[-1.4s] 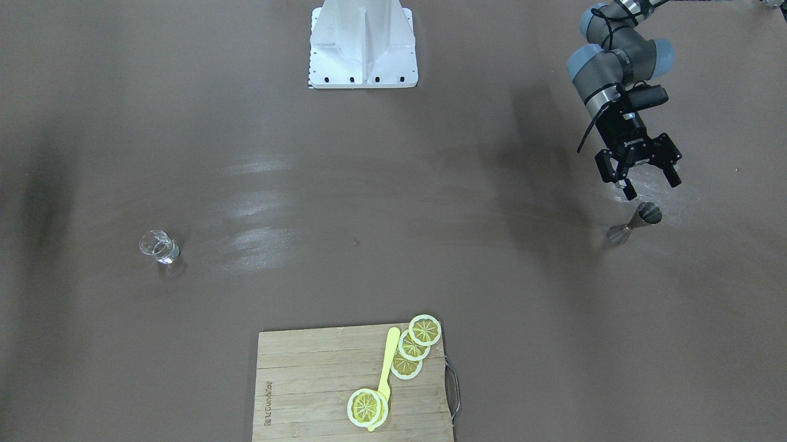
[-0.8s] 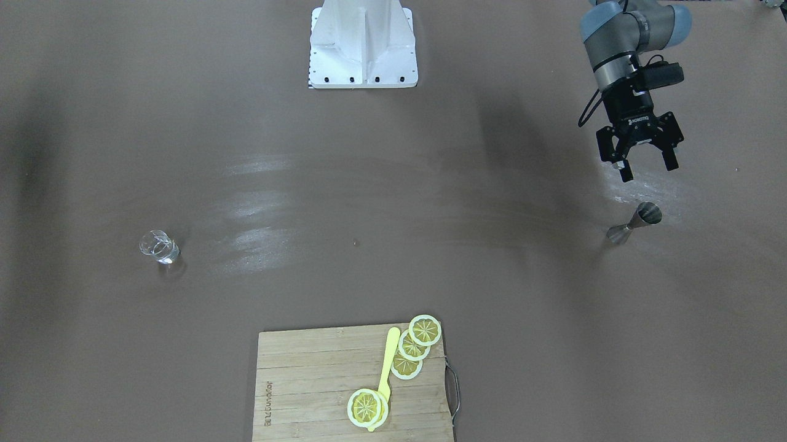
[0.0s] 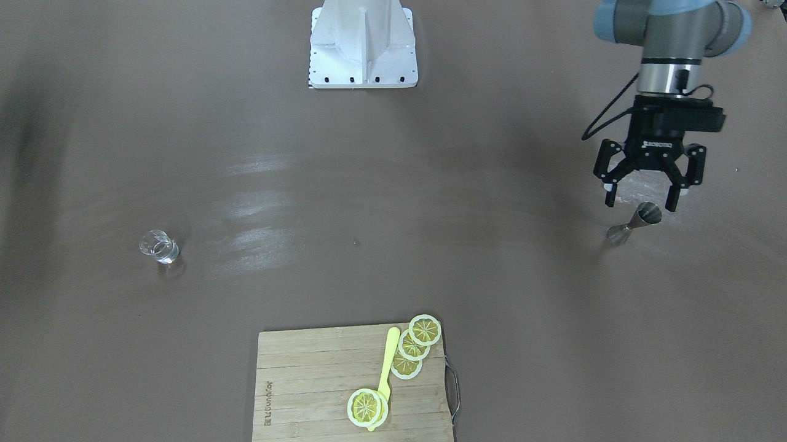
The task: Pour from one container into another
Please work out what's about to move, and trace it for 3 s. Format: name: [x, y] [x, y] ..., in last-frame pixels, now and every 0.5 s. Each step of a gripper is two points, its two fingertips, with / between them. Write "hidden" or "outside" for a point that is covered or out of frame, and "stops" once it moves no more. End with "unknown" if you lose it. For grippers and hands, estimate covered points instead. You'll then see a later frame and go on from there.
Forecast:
robot's left gripper: [670, 212]/[614, 208] outside/[749, 227] outside outside outside stops

